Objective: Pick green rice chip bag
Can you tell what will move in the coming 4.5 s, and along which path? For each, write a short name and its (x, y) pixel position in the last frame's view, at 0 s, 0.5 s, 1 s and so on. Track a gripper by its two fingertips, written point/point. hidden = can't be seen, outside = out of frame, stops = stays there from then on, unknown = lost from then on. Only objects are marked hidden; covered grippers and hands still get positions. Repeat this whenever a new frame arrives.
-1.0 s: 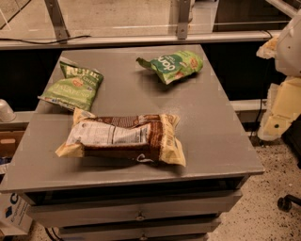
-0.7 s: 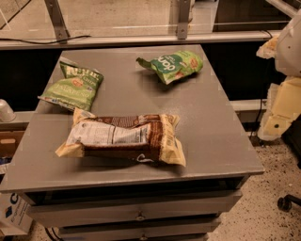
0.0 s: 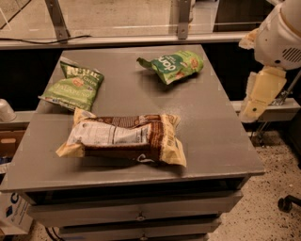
robot gripper: (246, 120)/(241, 44) (226, 105)/(226, 39) (205, 91)/(212, 33) (193, 86)/(205, 35) (182, 82)/(197, 38) (176, 82)/(188, 43) (173, 83)/(184, 50) (176, 80)/(181, 58) (177, 78)/(180, 64) (178, 78)/(180, 64)

